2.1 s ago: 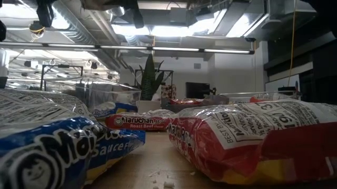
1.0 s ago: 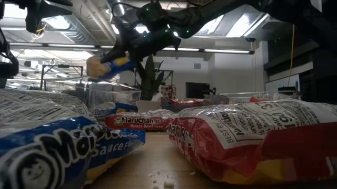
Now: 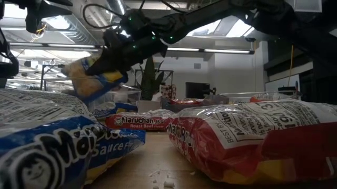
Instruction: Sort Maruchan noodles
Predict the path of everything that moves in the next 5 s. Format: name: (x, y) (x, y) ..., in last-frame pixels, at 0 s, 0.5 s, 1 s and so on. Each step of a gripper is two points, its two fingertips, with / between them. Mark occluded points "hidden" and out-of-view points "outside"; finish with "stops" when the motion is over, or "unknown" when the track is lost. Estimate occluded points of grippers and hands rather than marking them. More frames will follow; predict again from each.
blue soy sauce ramen packet: (95, 79) (97, 88) (100, 98) (101, 104) (100, 106) (103, 107) stops
robot's left gripper: (72, 11)/(73, 4) (72, 11)/(73, 4) (72, 11)/(73, 4) (72, 11)/(73, 4) (72, 11)/(73, 4) outside outside outside outside outside outside
robot's right gripper: (87, 73)/(90, 77) (91, 80)/(94, 84) (99, 67)/(105, 71) (108, 89)/(114, 89) (102, 93)/(106, 93) (123, 24)/(127, 26) outside outside outside outside outside/(287, 19)

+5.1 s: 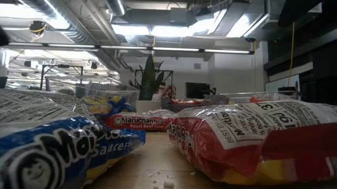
blue soy sauce ramen packet: (29, 114) (29, 114) (29, 114) (29, 114) (29, 113) hidden hidden (34, 80) (37, 80) (50, 85) (61, 87)
blue soy sauce ramen packet: (57, 144) (57, 144) (57, 144) (60, 144) (68, 144) (84, 143) (97, 142) (98, 143) (97, 144) stops
red beef ramen packet: (255, 143) (255, 143) (255, 143) (255, 143) (255, 143) (255, 143) (255, 143) (268, 142) (279, 141) stops
robot's left gripper: outside outside outside outside outside outside outside (36, 49)/(36, 49) (57, 46)/(57, 46) (67, 47)/(67, 47) (83, 48)/(83, 48)
robot's right gripper: outside/(283, 22) outside/(267, 24) outside/(263, 24) outside/(262, 24) outside/(262, 24) outside/(258, 24) outside/(250, 23) outside/(211, 18) outside/(138, 25) (72, 37)/(94, 72) (61, 61)/(80, 93)

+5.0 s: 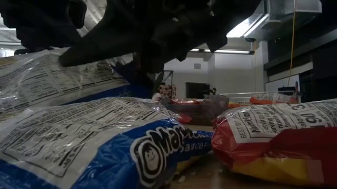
blue soy sauce ramen packet: (61, 87) (66, 88) (74, 47) (93, 33) (112, 56) (107, 74) (106, 86) (115, 93) (124, 94) (124, 94) (121, 95)
robot's left gripper: (83, 48)/(83, 48) (81, 32)/(82, 22) outside outside outside outside outside outside outside outside outside
robot's right gripper: (61, 61)/(80, 93) (78, 84)/(79, 86) (74, 54)/(75, 56) (107, 22)/(108, 22) (123, 53)/(122, 52) (116, 71)/(114, 69) (115, 78)/(112, 75) (129, 86)/(122, 76) (139, 71)/(134, 63) (126, 64)/(125, 62) (128, 91)/(127, 88)

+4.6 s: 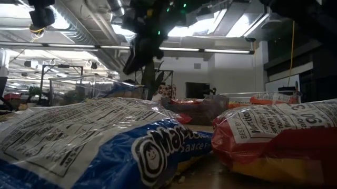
blue soy sauce ramen packet: (96, 144) (96, 144) (96, 144) (90, 144) (84, 144) (74, 142) stops
red beef ramen packet: (280, 142) (280, 142) (280, 142) (268, 144) (257, 146) (232, 147) (258, 92) (253, 115) (183, 64) (192, 72) (205, 76)
robot's left gripper: outside (73, 0)/outside (72, 1)/outside (60, 9)/outside (58, 21)/(50, 3) (55, 25)/(48, 4) (61, 28)/(55, 8) (62, 30)/(56, 11) (64, 31)/(59, 13) (72, 42)/(69, 27) (75, 51)/(74, 38)
robot's right gripper: (126, 73)/(124, 71) (127, 91)/(126, 88) (130, 76)/(130, 73) (182, 35)/(180, 44) (327, 77)/(273, 107) (283, 116)/(246, 146) (262, 143)/(250, 152) (249, 120)/(248, 120) (201, 64)/(201, 64) (203, 70)/(203, 70) (215, 70)/(215, 70)

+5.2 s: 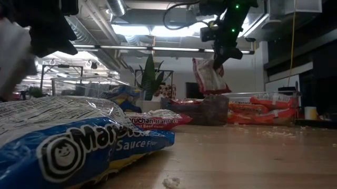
red beef ramen packet: (210, 77) (207, 80) (204, 88) (204, 94) (206, 98) (210, 99) (211, 101) (213, 102) stops
robot's left gripper: (76, 52)/(75, 40) (75, 56)/(74, 45) (75, 57)/(74, 47) (74, 57)/(74, 47) (81, 57)/(81, 47) (82, 57)/(83, 49) (85, 57)/(87, 48) (85, 57)/(87, 49) (85, 57)/(87, 49) (70, 59)/(67, 49) (89, 54)/(85, 42)
robot's right gripper: (214, 69)/(214, 69) (210, 72)/(210, 72) (208, 79)/(207, 78) (210, 77)/(206, 73) (187, 76)/(186, 73) (208, 80)/(205, 78) (193, 64)/(192, 61) (196, 85)/(194, 82) (208, 89)/(206, 87) (192, 49)/(192, 49) (204, 36)/(209, 46)

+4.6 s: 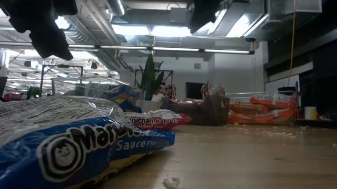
red roast beef ramen packet: (147, 120) (147, 120) (147, 120) (147, 119) (147, 118) (149, 101) (166, 63) (185, 46) (187, 59) (188, 76) (188, 93)
robot's left gripper: (70, 58)/(66, 47) (94, 57)/(90, 46) (108, 96)/(107, 90) (114, 120)/(114, 117) (115, 127)/(115, 123) (105, 117)/(103, 109) (101, 62)/(99, 48) (106, 45)/(106, 33) (100, 57)/(101, 47) (98, 61)/(98, 53) (97, 61)/(97, 52)
robot's right gripper: (189, 33)/(190, 35) (194, 46)/(204, 59) (176, 90)/(194, 106) (154, 106)/(173, 124) (148, 114)/(160, 126) (153, 108)/(154, 110) (183, 70)/(183, 70) (193, 35)/(194, 35) (195, 58)/(195, 57) (192, 76)/(192, 75) (198, 91)/(195, 84)

